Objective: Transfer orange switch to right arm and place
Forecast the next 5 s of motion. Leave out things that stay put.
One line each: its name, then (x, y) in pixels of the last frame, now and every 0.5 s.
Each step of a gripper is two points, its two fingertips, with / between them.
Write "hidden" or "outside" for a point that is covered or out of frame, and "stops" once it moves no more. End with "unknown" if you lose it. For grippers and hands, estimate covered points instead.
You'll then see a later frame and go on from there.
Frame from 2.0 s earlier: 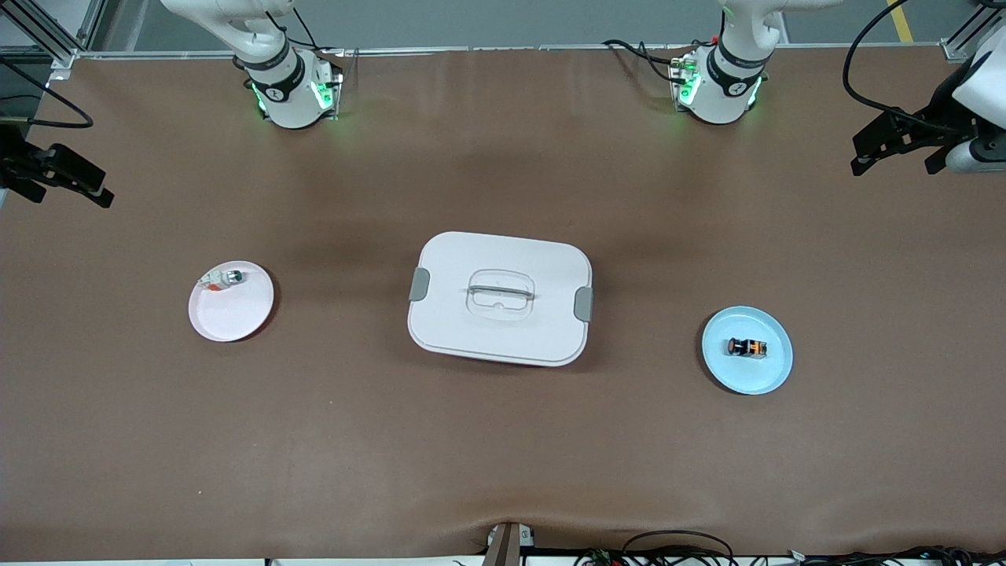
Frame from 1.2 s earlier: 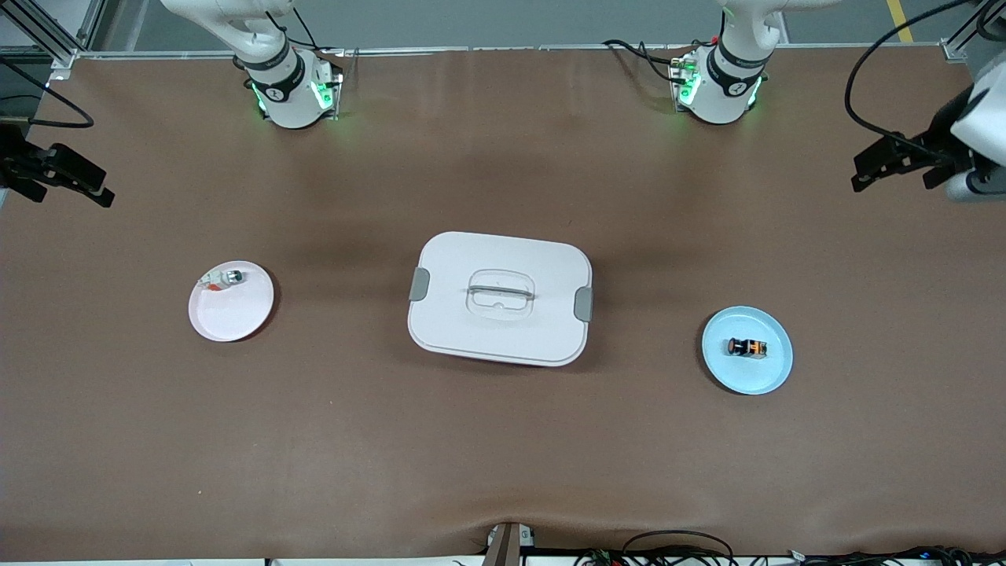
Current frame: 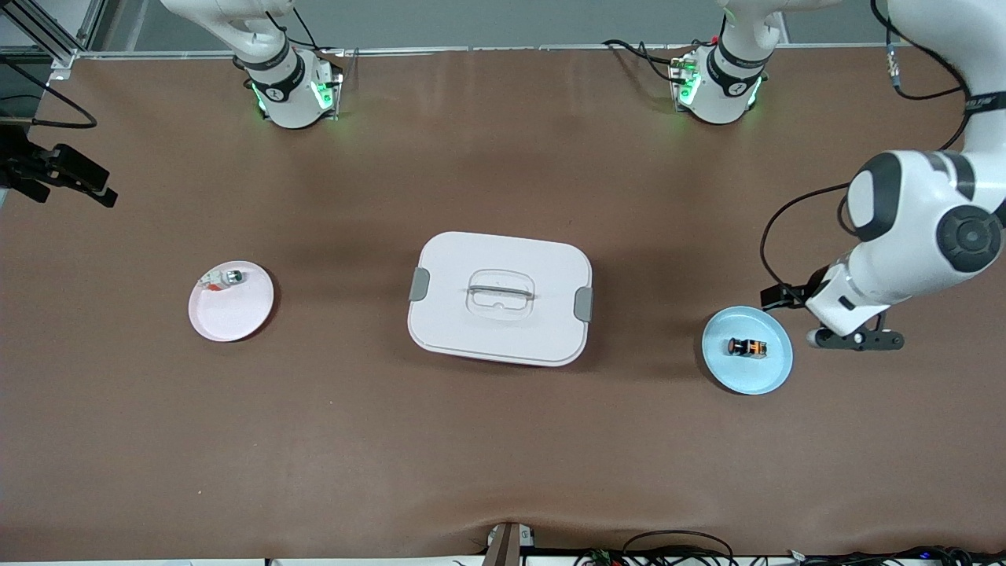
orange and black switch: (747, 347) (747, 347) (747, 347) (746, 347) (746, 345) (758, 339) (774, 327) (755, 320) (698, 314) (611, 289) (520, 263)
robot's left gripper: (767, 307)/(816, 309) (745, 334)/(790, 340) (735, 341)/(777, 349) (729, 348)/(766, 355) (729, 347)/(760, 353) (747, 344)/(780, 351) (765, 330)/(802, 334) (750, 330)/(787, 329) (688, 321)/(721, 311) (603, 298)/(631, 275) (508, 277)/(528, 247)
robot's right gripper: (49, 197)/(112, 201) (49, 197)/(112, 201) (50, 197)/(112, 201) (50, 197)/(112, 201) (50, 197)/(112, 201) (50, 197)/(112, 201) (50, 197)/(112, 201) (50, 197)/(112, 201) (50, 197)/(112, 201) (53, 193)/(115, 198) (76, 214)/(134, 220)

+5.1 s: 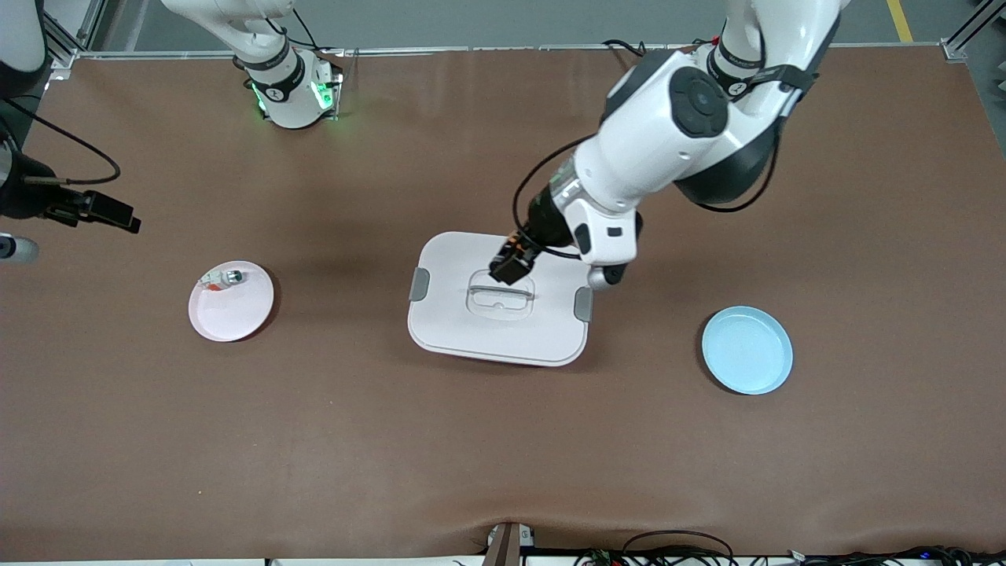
orange and black switch: (508, 259) (470, 252) (446, 247) (441, 244) (437, 241) (433, 239) (431, 240) (429, 240) (427, 240) (425, 239) (411, 247)
robot's left gripper: (496, 275)/(515, 244) (443, 277)/(450, 240) (435, 269)/(437, 231) (428, 260)/(431, 222) (429, 264)/(432, 227) (426, 266)/(428, 229) (424, 267)/(427, 230) (422, 266)/(424, 229) (422, 266)/(424, 229) (422, 268)/(424, 231) (427, 277)/(429, 227)
robot's right gripper: (79, 220)/(135, 226) (98, 235)/(152, 241) (201, 246)/(242, 242) (299, 244)/(335, 230) (352, 252)/(380, 236) (390, 250)/(419, 235) (411, 250)/(434, 232) (417, 248)/(441, 229) (423, 247)/(442, 230) (431, 241)/(442, 231) (434, 241)/(445, 231)

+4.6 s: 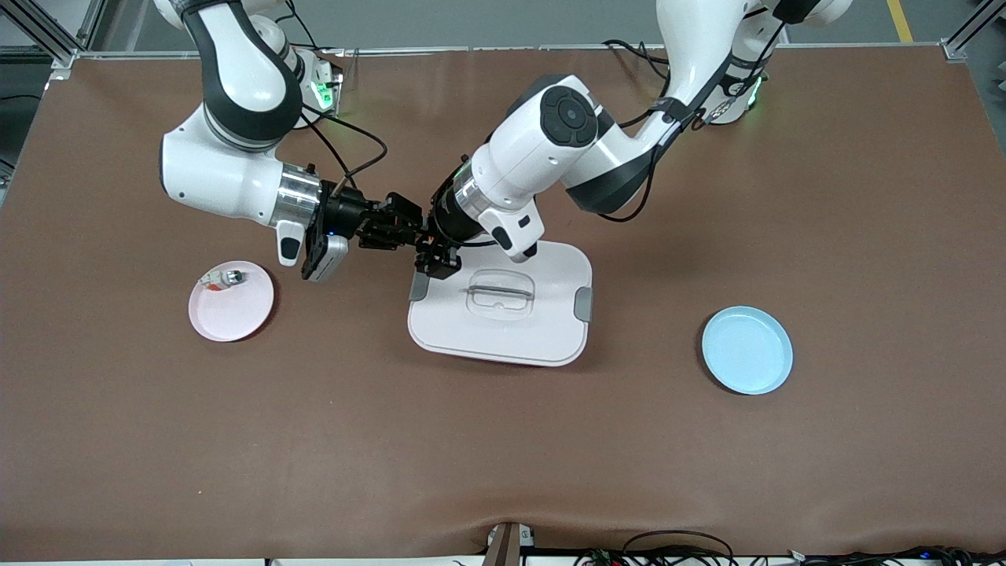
orange and black switch: (424, 239) (406, 250) (387, 261) (328, 266) (275, 272) (238, 279) (211, 289) (214, 293) (222, 299) (230, 305) (233, 309)
robot's left gripper: (422, 268)/(424, 231) (433, 281)/(436, 231) (538, 333)/(551, 282) (654, 338)/(688, 298) (792, 334)/(838, 303) (858, 309)/(915, 288) (879, 261)/(947, 248) (902, 216)/(974, 211) (895, 212)/(967, 208) stops
robot's right gripper: (431, 241)/(442, 231) (429, 249)/(440, 236) (382, 259)/(395, 242) (314, 270)/(325, 251) (254, 281)/(263, 261) (223, 287)/(230, 267) (194, 301)/(201, 282) (198, 303)/(204, 285) (213, 312)/(218, 295) (221, 317)/(226, 300) (222, 317)/(227, 301)

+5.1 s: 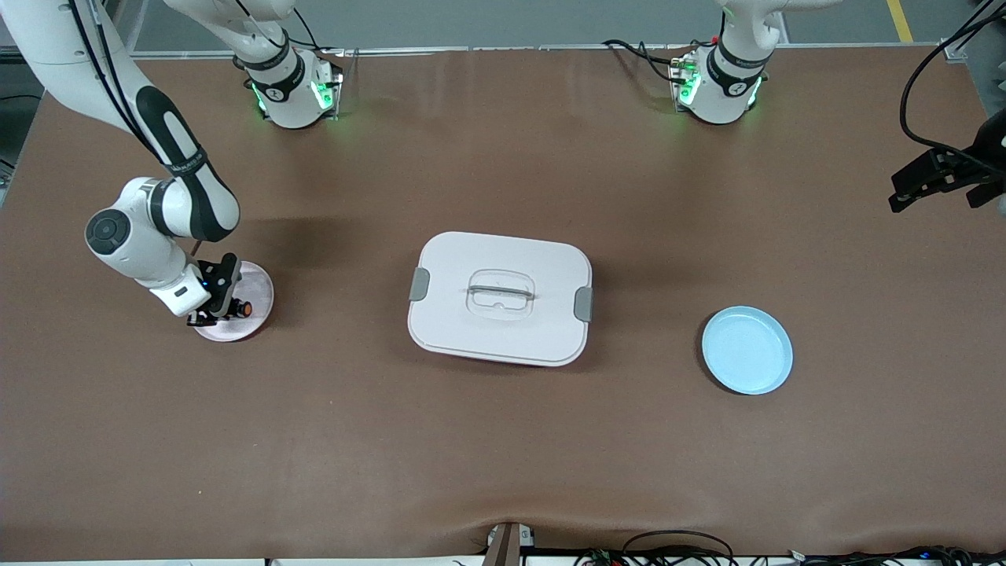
robot's left gripper: (894, 207)/(966, 203) (884, 202)/(955, 199) (852, 199)/(922, 200) stops
robot's right gripper: (222, 317)/(227, 301) (215, 329)/(226, 294) (199, 321)/(212, 280) (138, 305)/(162, 261) (105, 276)/(147, 241) (103, 236)/(156, 216) (118, 231)/(174, 217) (60, 220)/(121, 210) (54, 215)/(115, 206) (46, 211)/(108, 203) (52, 197)/(113, 199)

